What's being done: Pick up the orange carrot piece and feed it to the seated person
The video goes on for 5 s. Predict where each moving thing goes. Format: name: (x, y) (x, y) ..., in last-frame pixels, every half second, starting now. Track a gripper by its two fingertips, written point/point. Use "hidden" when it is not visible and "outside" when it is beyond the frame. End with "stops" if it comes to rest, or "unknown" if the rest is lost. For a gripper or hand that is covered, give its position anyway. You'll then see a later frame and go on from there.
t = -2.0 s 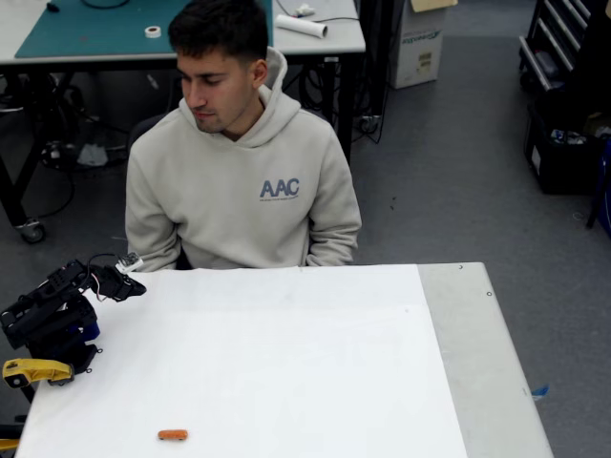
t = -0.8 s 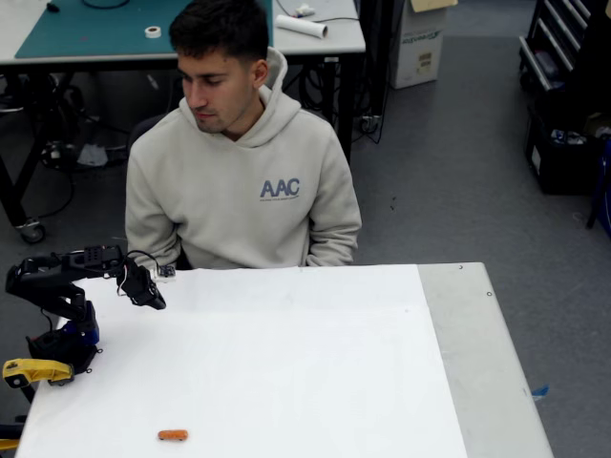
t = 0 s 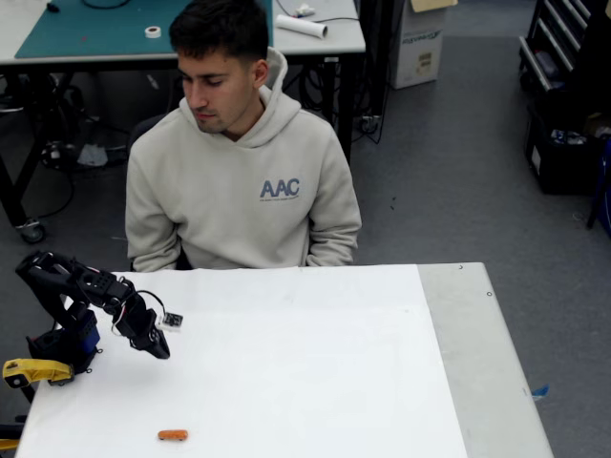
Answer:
orange carrot piece: (173, 435) (173, 435) (173, 435) (173, 435) (173, 435) (173, 435) (173, 434) (177, 423) (191, 391) (204, 358) (221, 311)
gripper: (170, 354)/(170, 354) (172, 400)/(172, 400) (164, 425)/(164, 425) (173, 419)/(169, 425) (176, 418)/(168, 432) (172, 424)/(165, 439) (173, 427)/(167, 441) (168, 431)/(165, 436) (169, 428)/(167, 432) (194, 376)/(192, 379) (222, 302)/(221, 304)

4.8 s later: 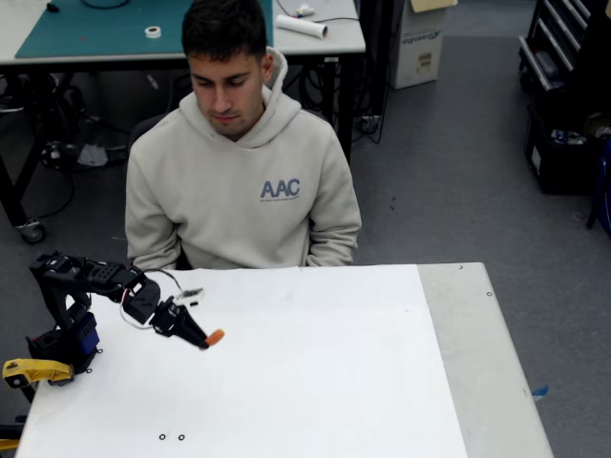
orange carrot piece: (213, 339) (234, 269) (245, 215) (240, 186) (235, 157) (230, 148) (226, 146) (225, 143) (225, 139) stops
gripper: (213, 339)/(211, 342) (234, 259)/(234, 259) (254, 210)/(254, 207) (258, 177)/(258, 174) (242, 156)/(241, 153) (234, 148)/(233, 145) (233, 148)/(232, 145) (227, 143)/(227, 140) (235, 150)/(234, 145) (256, 172)/(252, 159) (256, 175)/(255, 174)

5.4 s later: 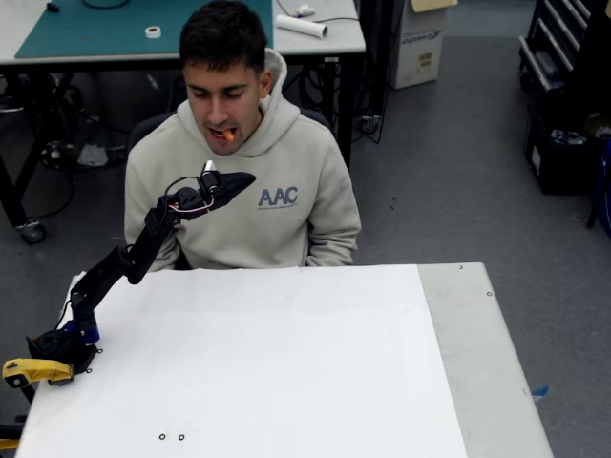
gripper: (256, 176)/(256, 176) (254, 180)/(254, 180) (239, 197)/(239, 197) (215, 211)/(215, 211) (180, 239)/(180, 239) (161, 255)/(161, 255) (159, 271)/(159, 271) (159, 278)/(159, 278) (142, 297)/(142, 297) (139, 297)/(139, 297) (140, 290)/(140, 290)

